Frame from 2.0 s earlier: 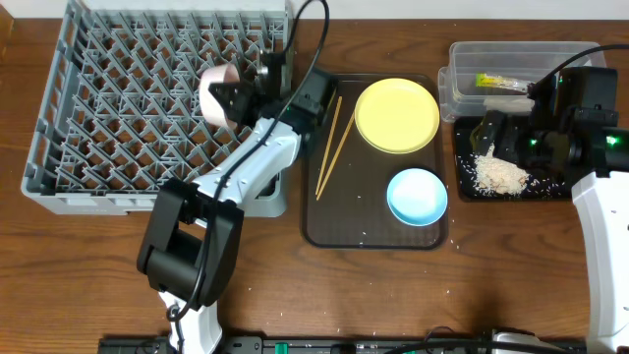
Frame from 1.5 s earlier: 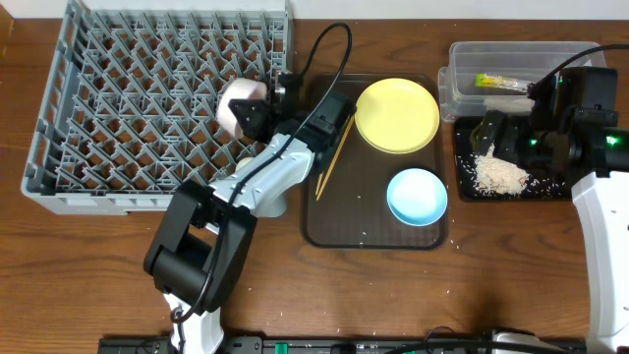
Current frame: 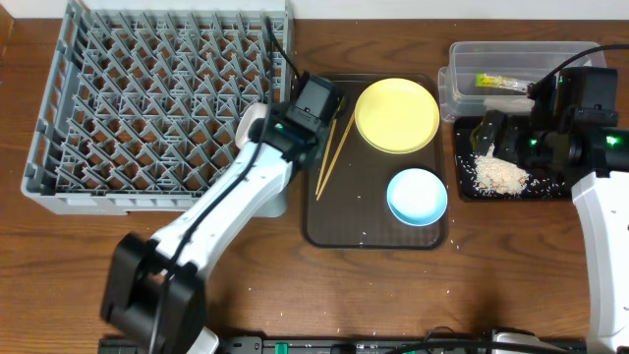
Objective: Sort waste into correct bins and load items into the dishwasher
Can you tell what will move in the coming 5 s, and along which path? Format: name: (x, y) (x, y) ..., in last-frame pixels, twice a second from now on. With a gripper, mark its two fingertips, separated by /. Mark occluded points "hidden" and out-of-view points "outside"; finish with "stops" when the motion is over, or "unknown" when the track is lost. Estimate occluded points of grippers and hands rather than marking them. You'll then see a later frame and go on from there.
light blue bowl: (417, 197) (417, 197) (417, 197) (414, 197) (397, 191) (353, 154) (274, 52) hidden (220, 47) (218, 45) (230, 53)
robot's left gripper: (278, 116)/(310, 127) (340, 160)/(367, 161) (364, 193)/(391, 188) (372, 204)/(394, 198) (381, 208)/(383, 207) (317, 146)/(319, 146) (243, 61)/(244, 61) outside (197, 29)/(198, 29) (198, 40)/(199, 40) (213, 47)/(214, 47)

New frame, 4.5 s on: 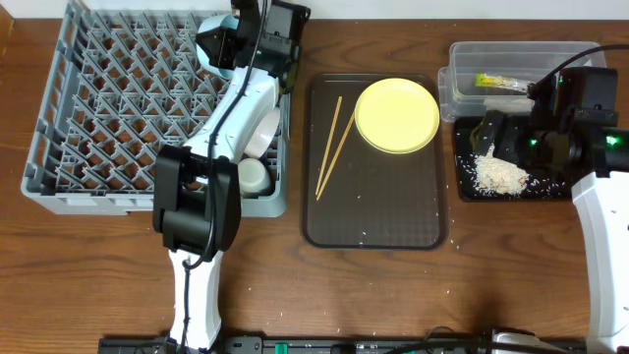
light blue bowl: (218, 45) (230, 53) (242, 61) (255, 69) (256, 80) stops
yellow plate: (397, 116) (397, 116) (397, 116) (397, 116) (397, 116) (397, 116) (397, 116) (397, 116) (397, 116) (392, 121) (383, 132)
robot's left gripper: (198, 40)/(199, 40) (213, 47)/(214, 47) (220, 56)/(221, 56) (235, 57)/(253, 64) (246, 56)/(271, 69) (267, 59)/(302, 72) (306, 90)/(342, 88) (344, 125)/(372, 116) (349, 139)/(370, 128) (355, 141)/(370, 133) (334, 162)/(343, 159)

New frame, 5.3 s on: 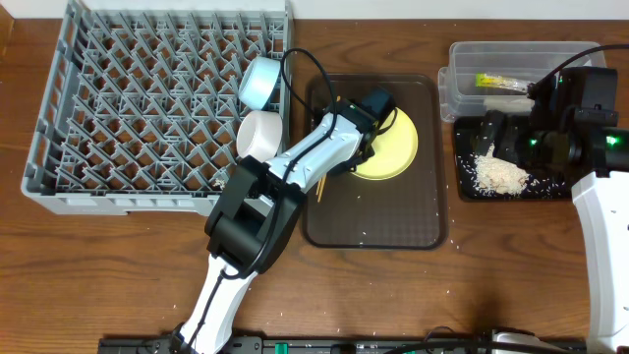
yellow plate: (376, 141) (380, 141) (381, 148) (381, 150) (380, 150) (380, 150) (380, 150) (382, 149) (388, 156) (364, 124) (303, 84)
robot's left gripper: (333, 162)/(346, 157) (342, 157)/(344, 156) (339, 155)/(341, 154) (328, 125)/(330, 125) (335, 167)/(353, 159) (351, 184)/(375, 172) (343, 178)/(367, 163) (346, 170)/(359, 162) (350, 168)/(351, 167) (333, 137)/(335, 137) (250, 94)/(252, 93)

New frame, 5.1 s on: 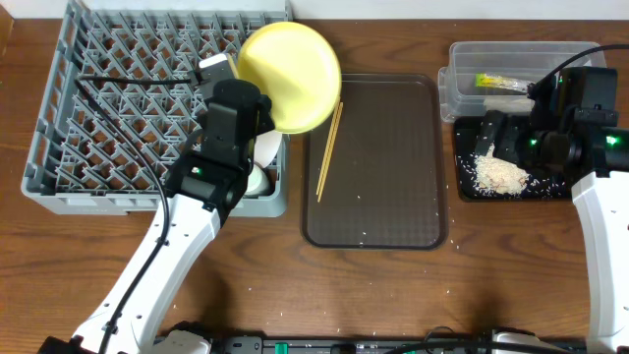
yellow plate: (288, 78) (231, 53) (208, 48) (199, 48) (191, 47) (207, 54) (210, 58) stops
robot's left gripper: (238, 92)/(240, 91) (171, 65)/(173, 65) (165, 53)/(166, 52) (151, 40)/(153, 39) (142, 50)/(143, 49) (160, 59)/(181, 56) (157, 69)/(198, 63) (225, 77)/(276, 73) (303, 137)/(347, 136) (336, 152)/(377, 154) (327, 137)/(369, 141)

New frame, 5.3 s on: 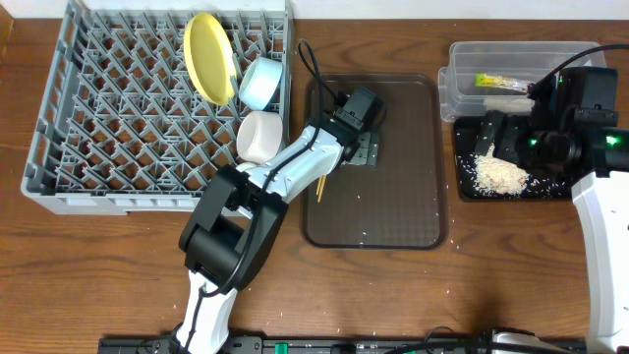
wooden chopstick: (330, 152) (330, 152) (330, 152) (330, 152) (330, 152) (330, 152) (336, 154) (356, 159) (354, 161) (282, 147) (219, 136)
robot's left gripper: (323, 140)/(364, 147) (325, 141)/(366, 148) (324, 145)/(365, 152) (327, 138)/(368, 145) (327, 138)/(368, 147) (333, 137)/(373, 147) (332, 141)/(371, 151) (346, 156)/(356, 157) (361, 166)/(362, 166) (265, 120)/(267, 120) (204, 121)/(206, 121)

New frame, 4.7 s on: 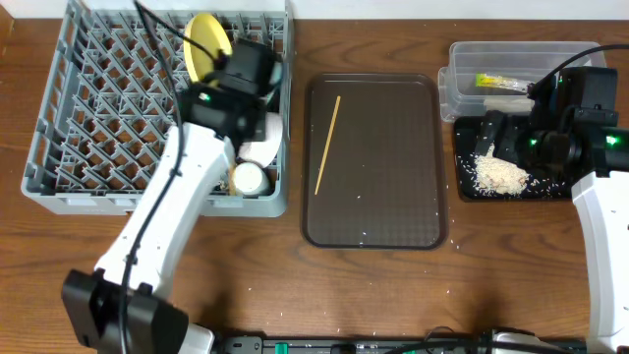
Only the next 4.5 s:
wooden chopstick: (235, 137) (208, 136) (222, 140) (226, 137) stops
wooden chopstick: (327, 146) (327, 146) (327, 146) (327, 146) (330, 148) (335, 155) (341, 161) (271, 146) (214, 136) (208, 137)
robot's left gripper: (221, 120)/(223, 120) (203, 119)/(214, 120) (205, 122)/(238, 126) (316, 132)/(348, 141) (322, 145)/(351, 153) (329, 147)/(345, 151) (343, 166)/(345, 166) (282, 118)/(284, 118) (198, 115)/(200, 115) (194, 122)/(219, 125)

